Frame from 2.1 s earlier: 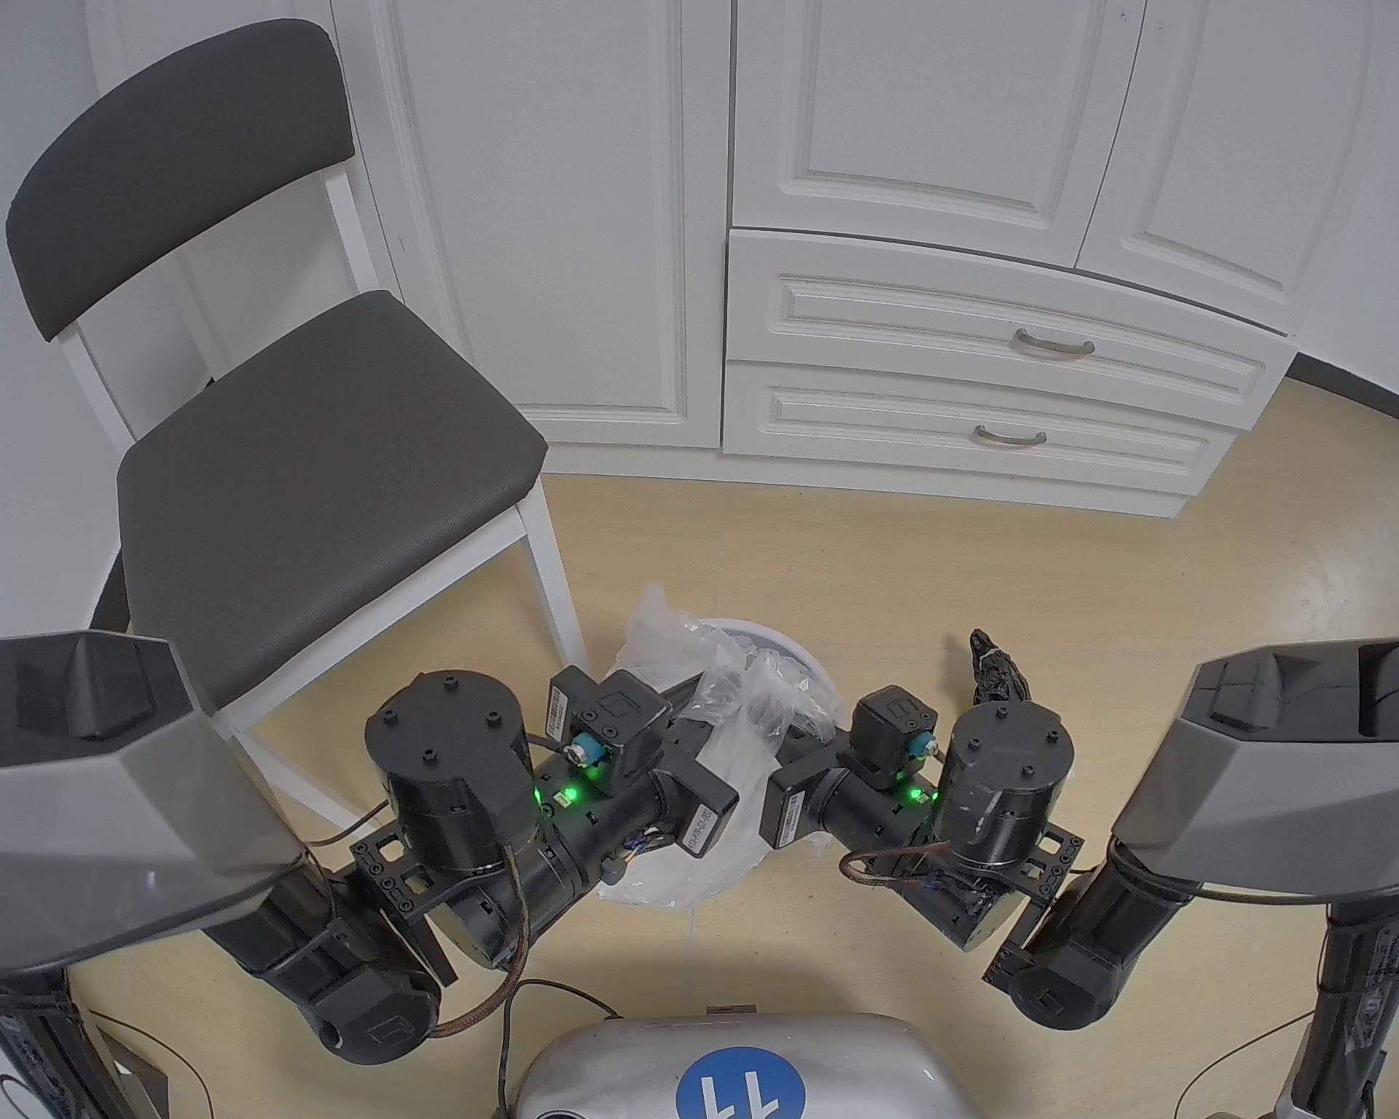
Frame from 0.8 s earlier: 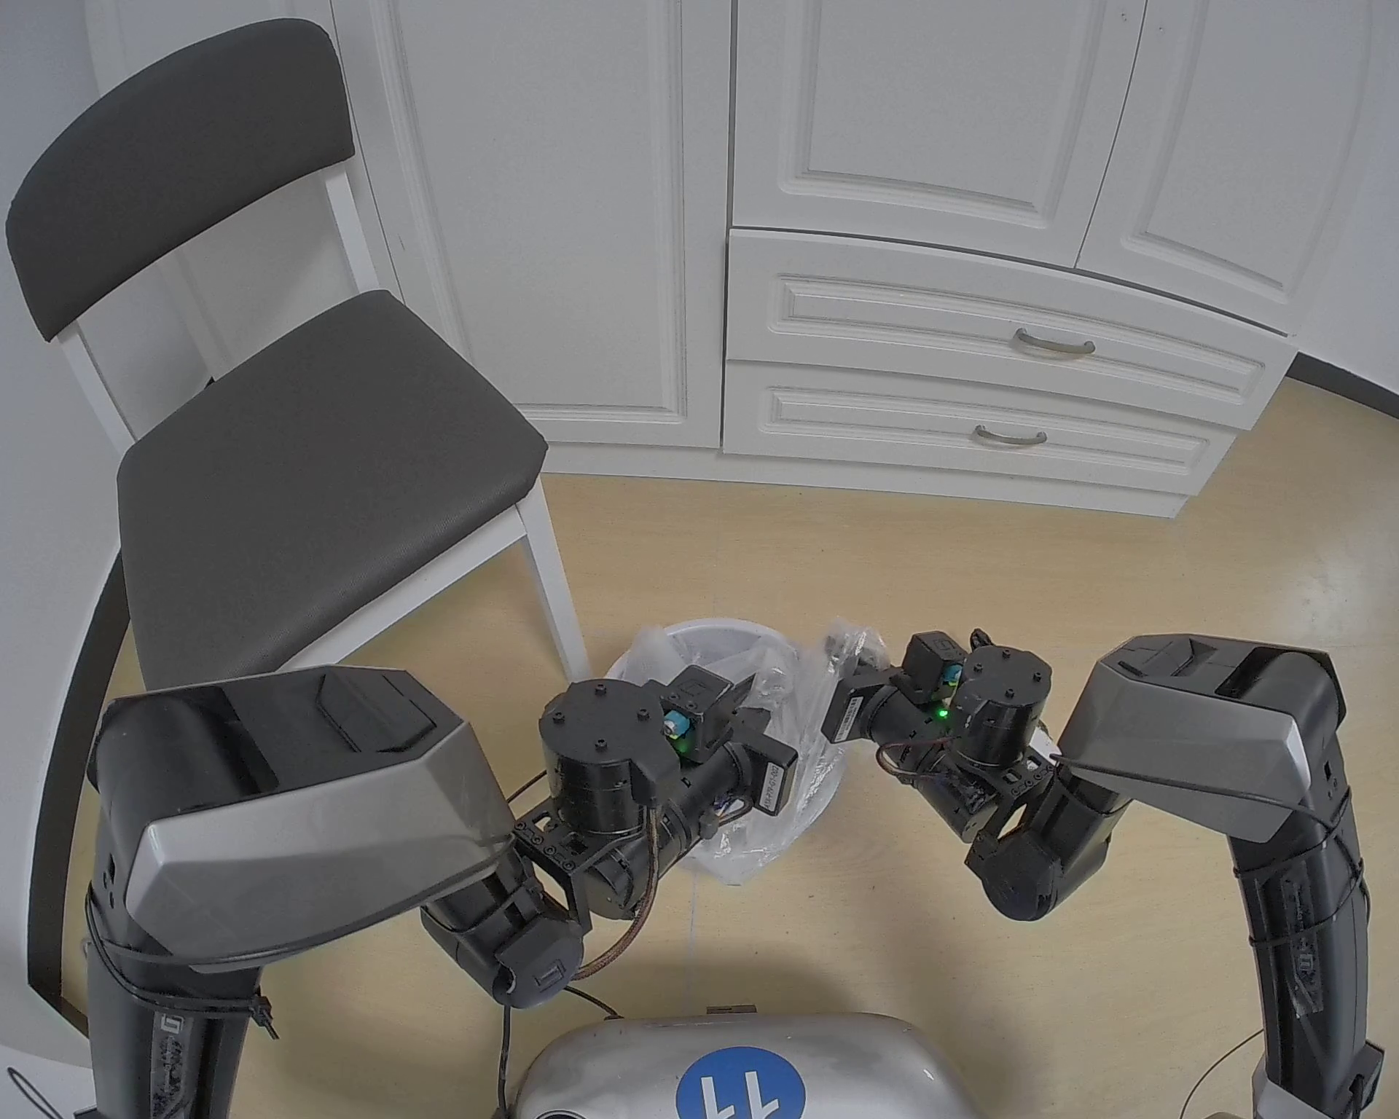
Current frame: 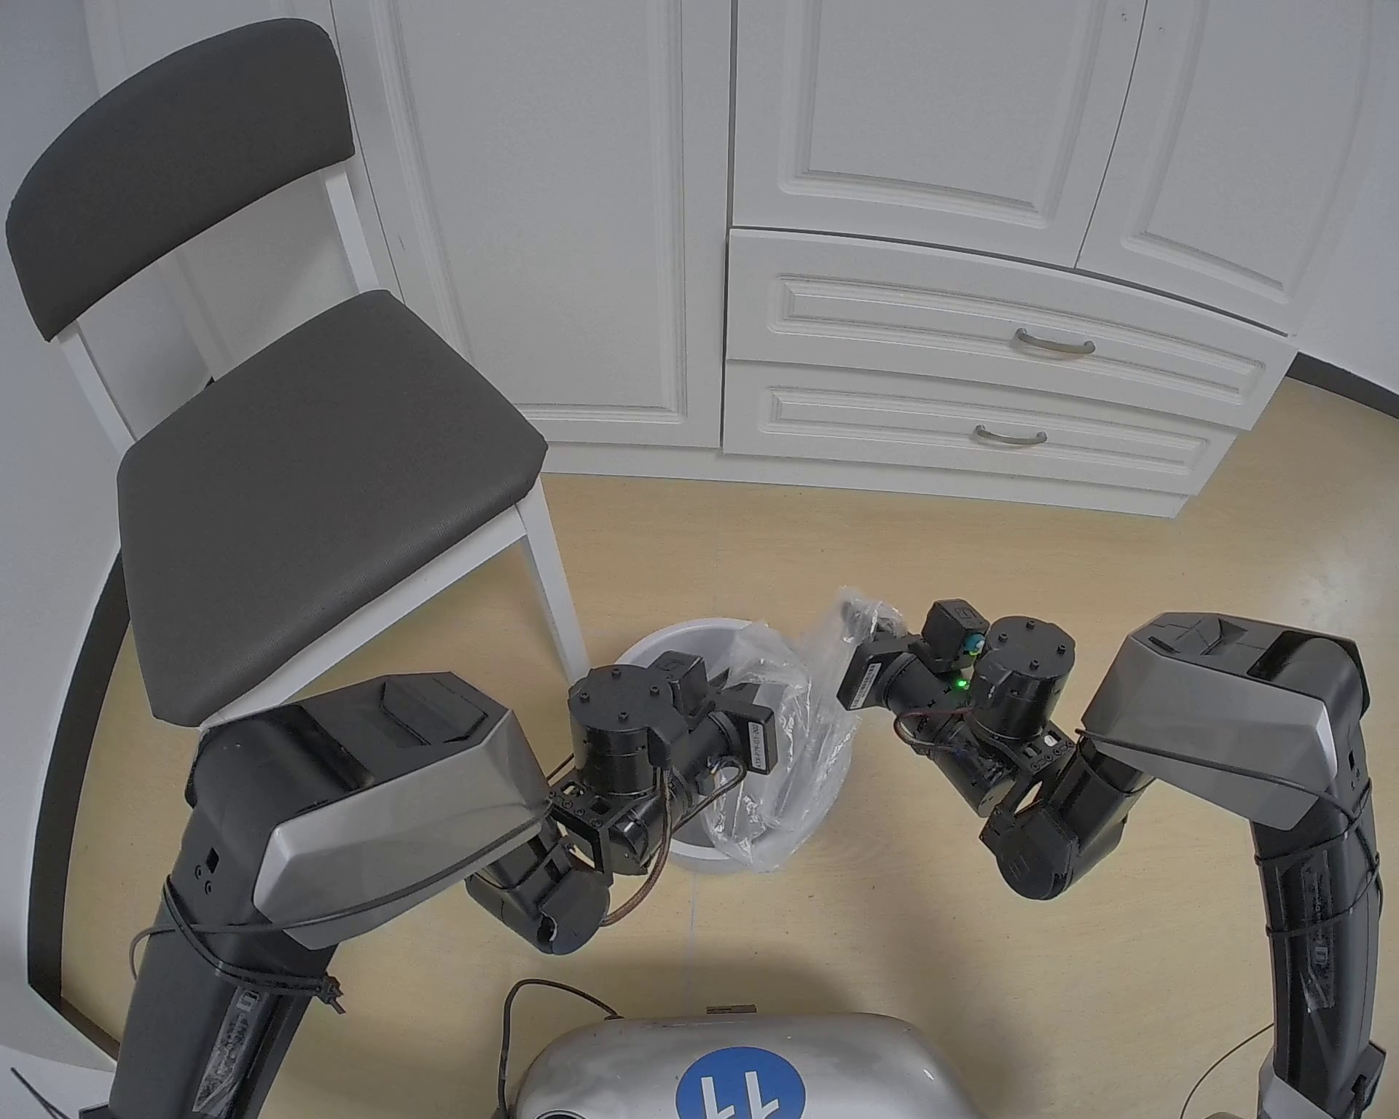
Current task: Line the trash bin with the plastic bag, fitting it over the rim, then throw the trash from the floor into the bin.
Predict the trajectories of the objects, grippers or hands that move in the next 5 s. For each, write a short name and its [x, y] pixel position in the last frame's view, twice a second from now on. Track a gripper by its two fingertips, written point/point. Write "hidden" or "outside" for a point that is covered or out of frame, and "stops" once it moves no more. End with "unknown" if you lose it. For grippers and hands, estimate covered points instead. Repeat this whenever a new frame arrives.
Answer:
clear plastic bag: [776, 734] [754, 728] [726, 728] [728, 737] [731, 752] [737, 782] [737, 793] [737, 803] stops
robot's left gripper: [750, 663]/[756, 664] [703, 642]/[709, 642] [635, 631]/[641, 632] [571, 633]/[576, 635] [563, 665]/[568, 667] [545, 721]/[550, 724] [537, 724]/[542, 728] [522, 725]/[527, 728] [522, 766]/[526, 770] [530, 764]/[534, 768] [558, 753]/[563, 756]
robot's right gripper: [848, 606]/[853, 606] [834, 591]/[838, 591] [838, 596]/[843, 596] [907, 625]/[912, 625] [927, 717]/[932, 715] [940, 782]/[944, 779] [951, 795]/[955, 792] [969, 810]/[973, 806] [957, 841]/[961, 837] [950, 849]/[953, 845] [923, 817]/[927, 814]

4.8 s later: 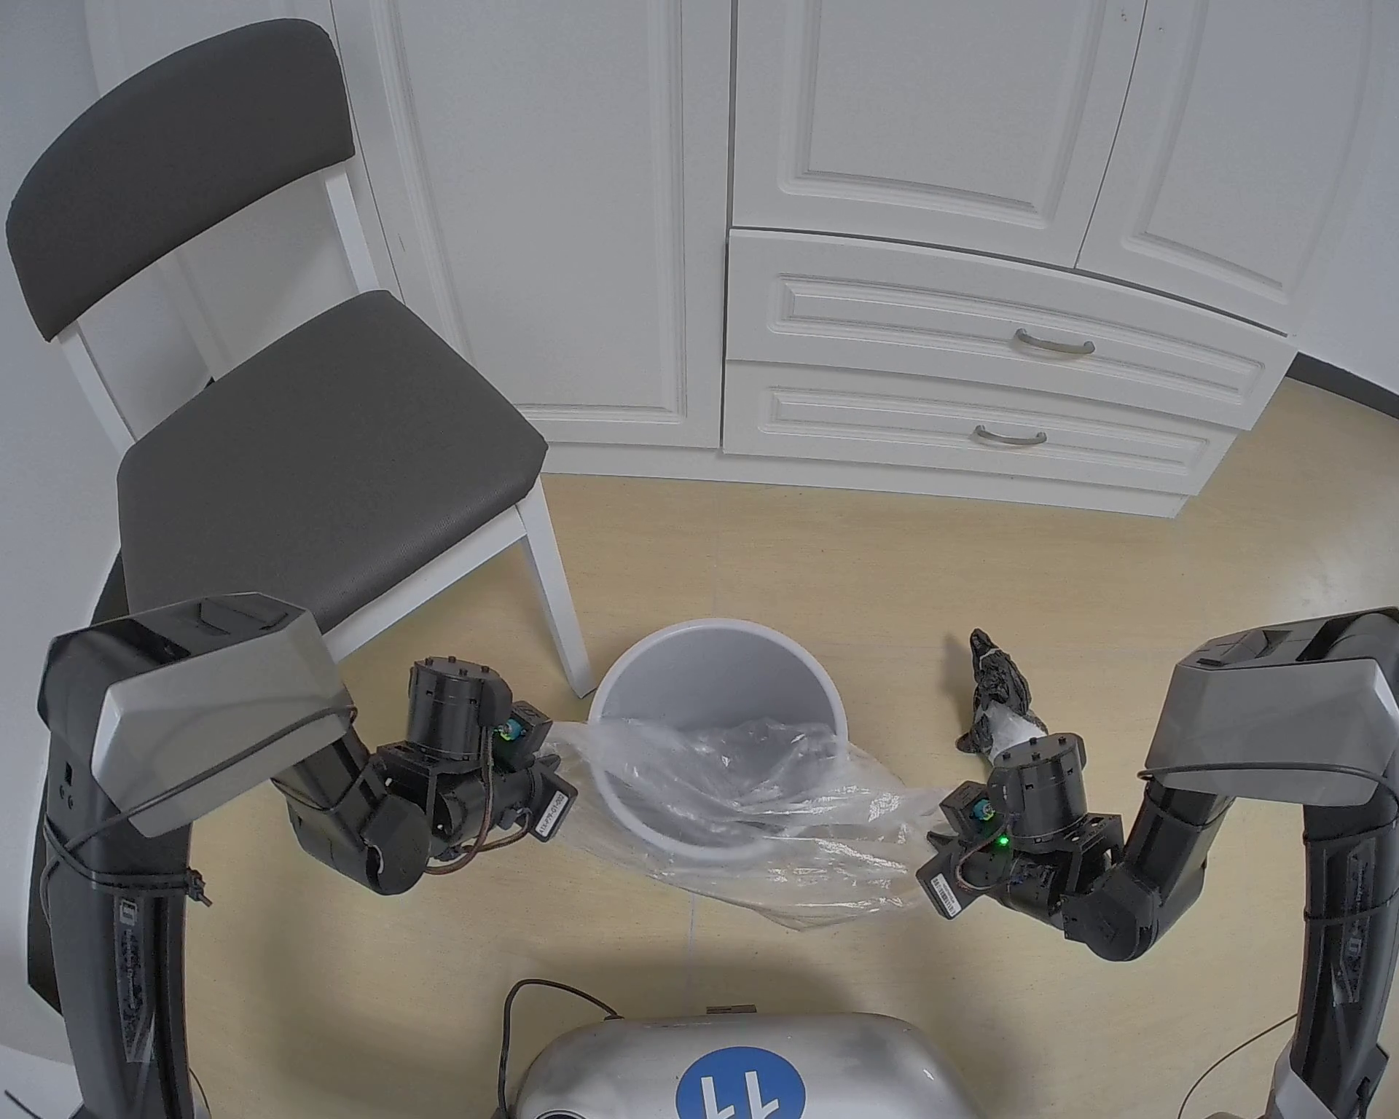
clear plastic bag: [743, 820] [739, 800] [737, 791] [746, 797] stops
robot's left gripper: [551, 755]/[555, 759] [567, 737]/[572, 739] [561, 730]/[566, 733] [560, 726]/[564, 729] [556, 726]/[561, 728] [556, 727]/[561, 729] [556, 729]/[561, 731] [556, 728]/[561, 730] [556, 728]/[561, 730] [556, 727]/[561, 729] [533, 722]/[580, 745]
robot's right gripper: [935, 835]/[939, 832] [913, 811]/[917, 808] [900, 821]/[940, 794] [897, 825]/[961, 755] [953, 769]/[1011, 694] [814, 782]/[914, 711] [695, 835]/[806, 771] [667, 855]/[774, 795] [697, 800]/[802, 751] [754, 769]/[856, 723] [747, 780]/[849, 730]

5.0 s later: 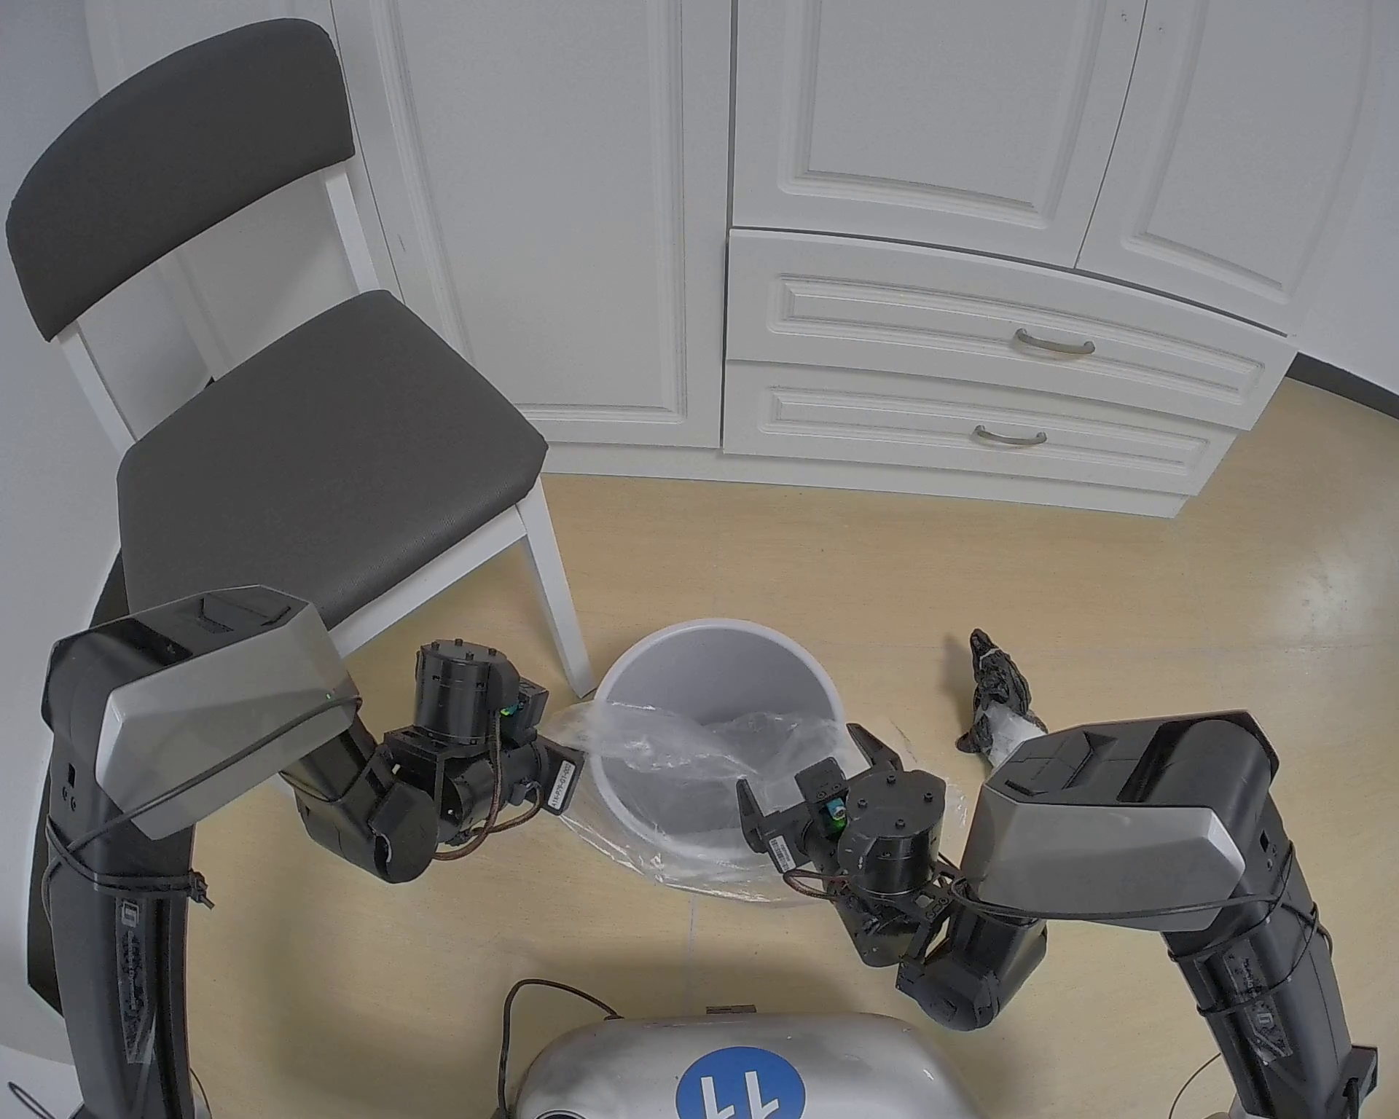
clear plastic bag: [748, 798] [748, 798] [748, 800] [743, 773] [738, 748] [736, 729] [734, 726] [734, 732] [734, 732] [729, 727] [724, 712]
robot's left gripper: [533, 722]/[580, 745] [515, 721]/[600, 780] [515, 716]/[596, 786] [521, 684]/[606, 755] [526, 665]/[614, 737] [528, 660]/[618, 734] [535, 666]/[626, 739] [537, 660]/[629, 728] [541, 636]/[639, 686] [531, 633]/[628, 672] [495, 595]/[595, 619]
robot's right gripper: [747, 780]/[849, 730] [742, 780]/[844, 731] [754, 772]/[843, 730] [772, 695]/[777, 693] [732, 572]/[738, 570] [741, 560]/[747, 559] [670, 570]/[773, 546] [731, 657]/[834, 614] [824, 725]/[926, 687] [803, 688]/[903, 666] [818, 613]/[920, 603]

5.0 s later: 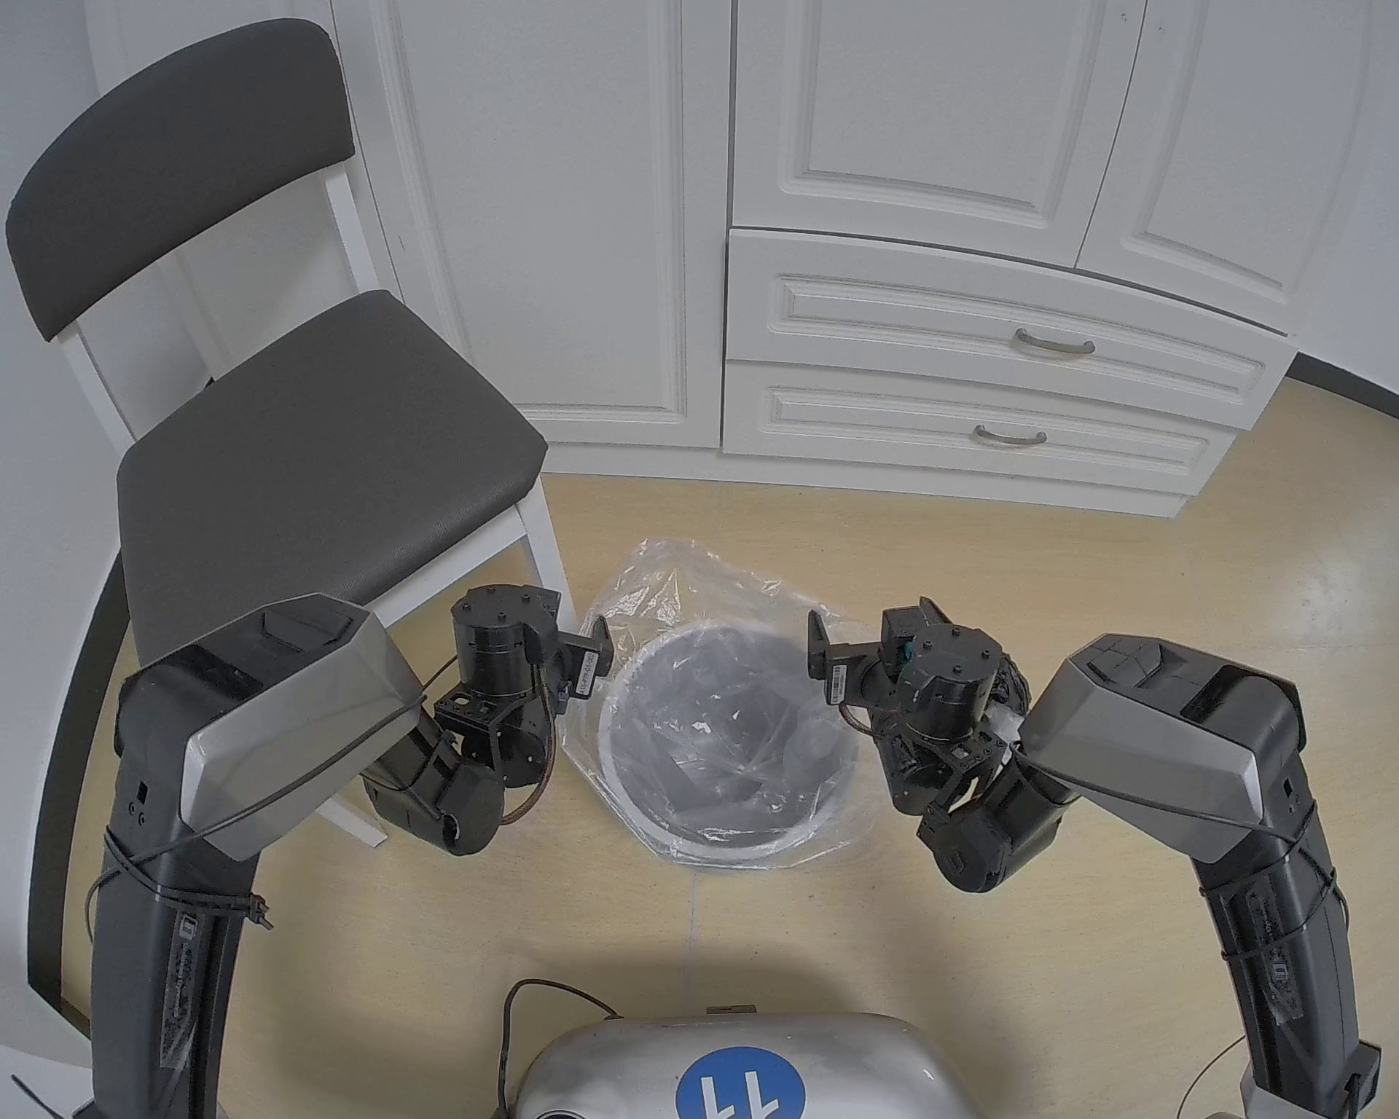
clear plastic bag: [724, 712] [726, 712] [728, 712] [730, 721] [732, 724] [734, 728] [736, 733] [736, 731] [735, 727] [734, 732] [734, 739]
robot's left gripper: [495, 595]/[595, 619] [490, 581]/[591, 601] [497, 591]/[595, 610] [515, 614]/[615, 640] [513, 586]/[618, 616] [509, 611]/[607, 638] [531, 638]/[630, 670] [520, 612]/[619, 639] [527, 601]/[623, 612] [533, 606]/[627, 613] [521, 627]/[611, 632]
robot's right gripper: [818, 613]/[920, 603] [835, 575]/[936, 572] [836, 587]/[934, 583] [831, 617]/[930, 609] [840, 601]/[941, 597] [860, 628]/[956, 621] [876, 645]/[970, 635] [850, 624]/[945, 621] [849, 598]/[939, 606] [850, 609]/[935, 620] [847, 633]/[931, 643]

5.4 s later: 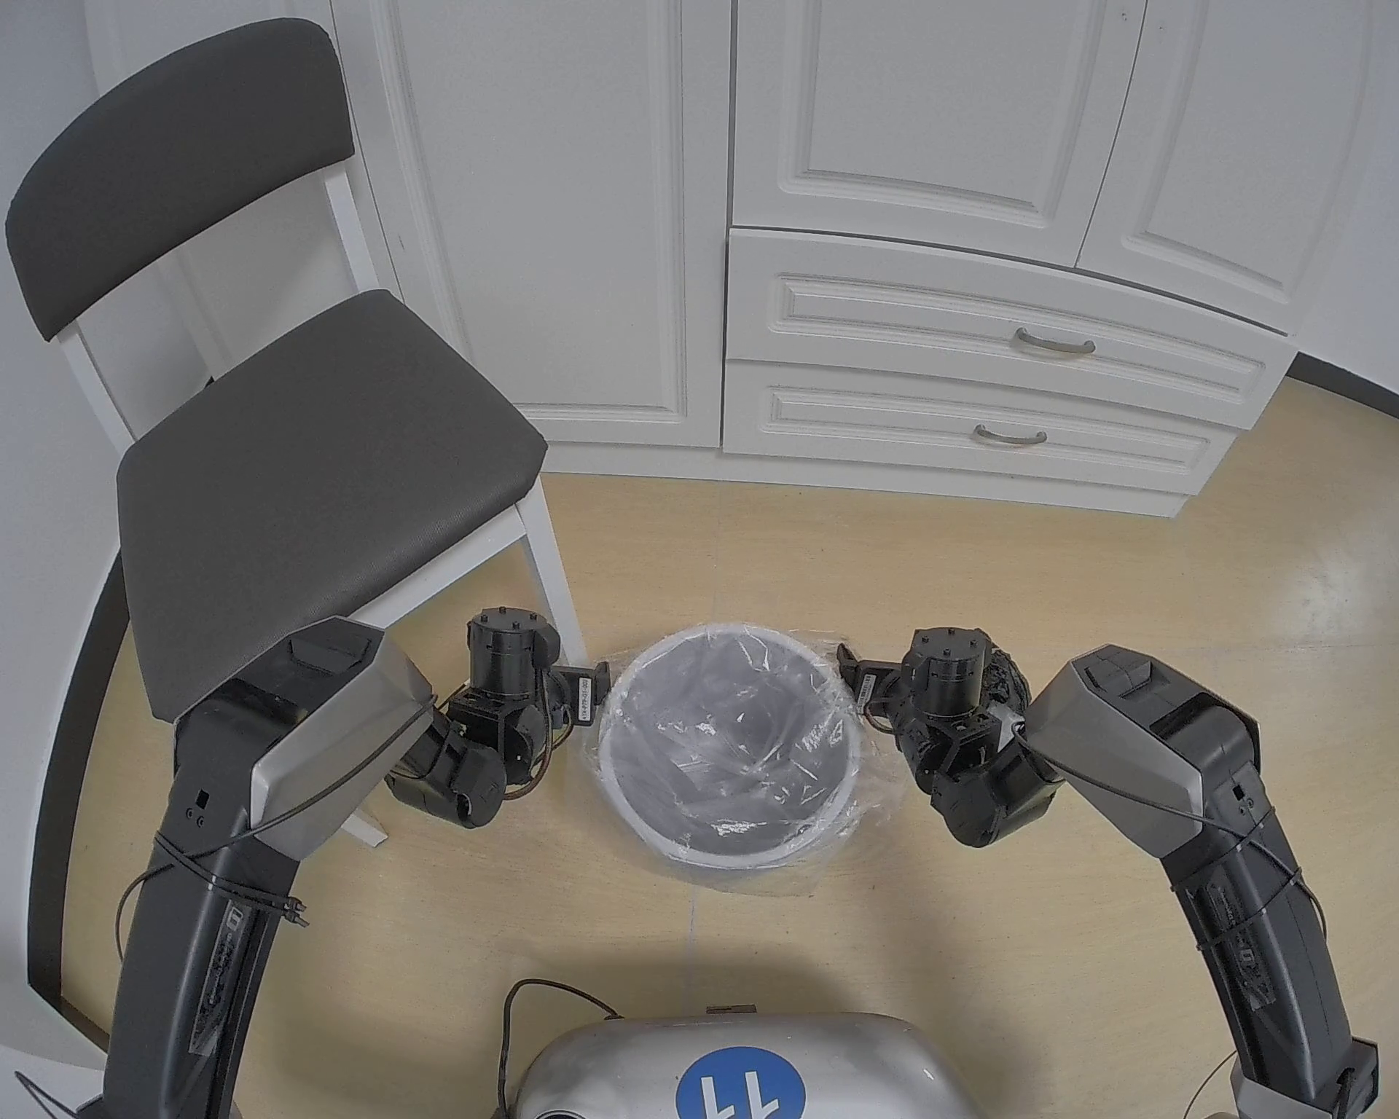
robot's left gripper: [513, 657]/[602, 665] [499, 663]/[593, 684] [500, 675]/[593, 708] [499, 711]/[588, 747] [509, 733]/[596, 761] [517, 729]/[604, 745] [501, 744]/[587, 775] [478, 732]/[567, 776] [477, 735]/[566, 779] [470, 709]/[561, 752] [466, 689]/[560, 732]
robot's right gripper: [846, 648]/[930, 656] [861, 635]/[948, 641] [879, 655]/[971, 647] [880, 718]/[968, 700] [870, 753]/[956, 733] [876, 746]/[960, 729] [890, 753]/[977, 726] [883, 711]/[974, 676] [857, 697]/[944, 691] [842, 732]/[924, 730] [853, 691]/[935, 697]

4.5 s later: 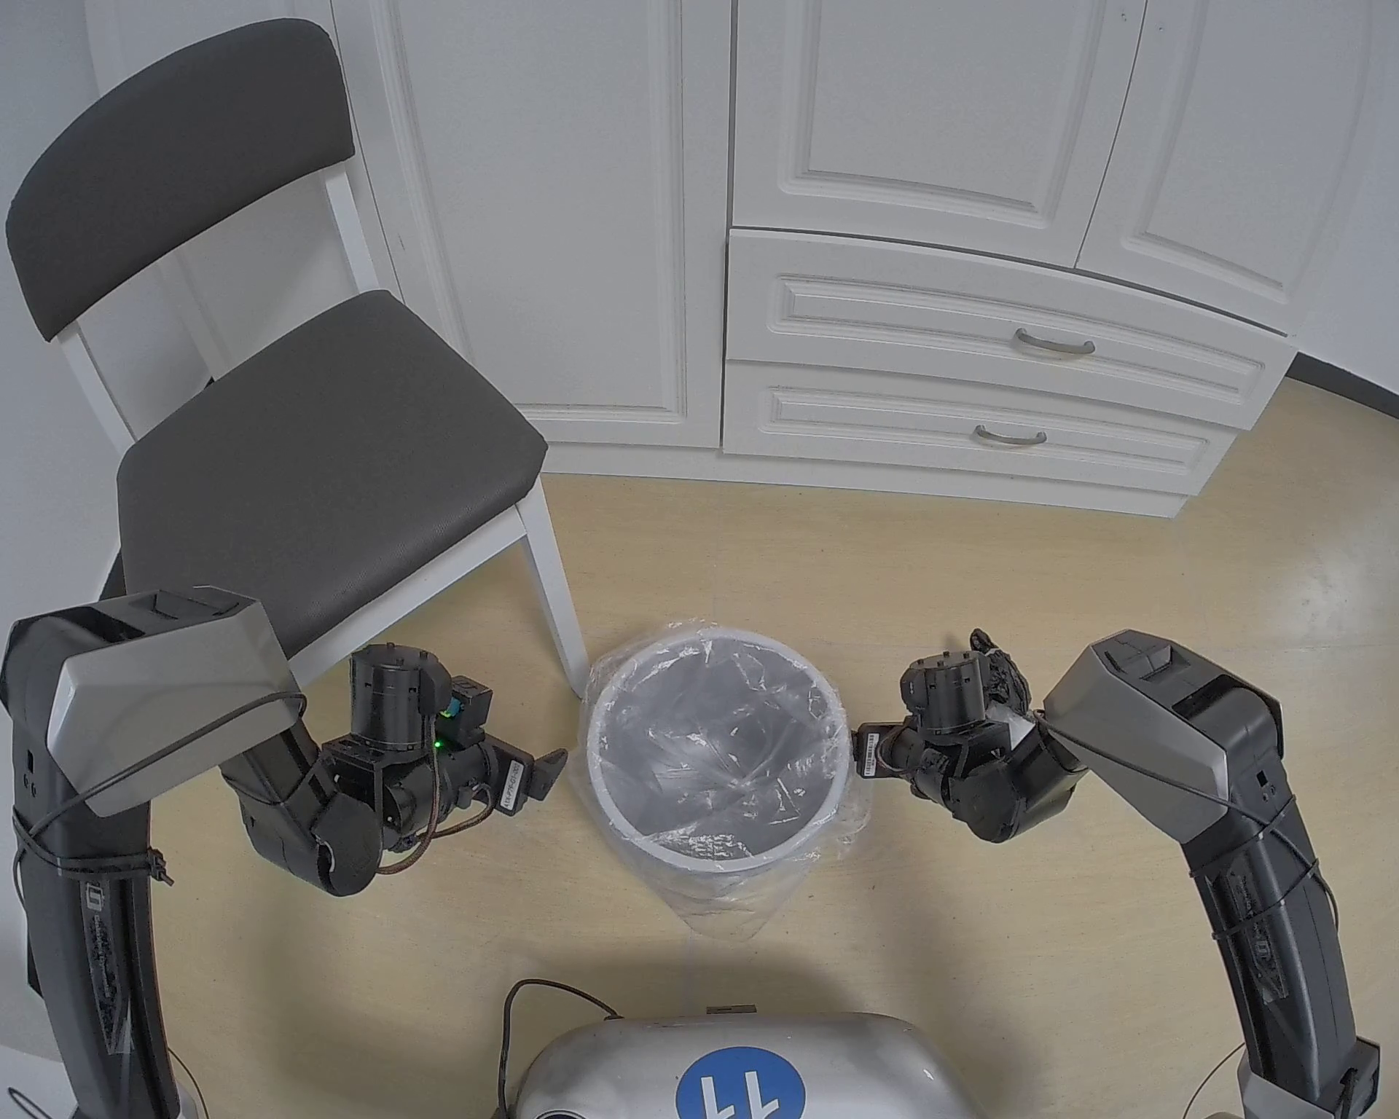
clear plastic bag: [719, 763] [717, 763] [716, 763] [715, 763] [715, 763] [716, 759] [719, 754] [715, 747] [684, 732] stops
white round trash bin: [717, 752] [717, 752] [717, 752] [717, 752] [717, 752] [718, 749] [720, 745] [715, 739] [682, 728] stops
robot's left gripper: [470, 709]/[561, 752] [466, 689]/[560, 732] [465, 668]/[561, 713] [449, 652]/[547, 696] [450, 651]/[547, 696] [451, 651]/[548, 696] [451, 652]/[548, 698] [450, 649]/[548, 694] [451, 642]/[548, 687] [451, 644]/[549, 689] [459, 651]/[556, 698]
robot's right gripper: [842, 732]/[924, 730] [853, 691]/[935, 697] [865, 652]/[958, 659] [792, 754]/[895, 738] [766, 784]/[865, 770] [771, 820]/[870, 798] [759, 858]/[858, 822] [721, 813]/[821, 792] [681, 788]/[781, 784] [704, 778]/[805, 773] [709, 767]/[805, 766]

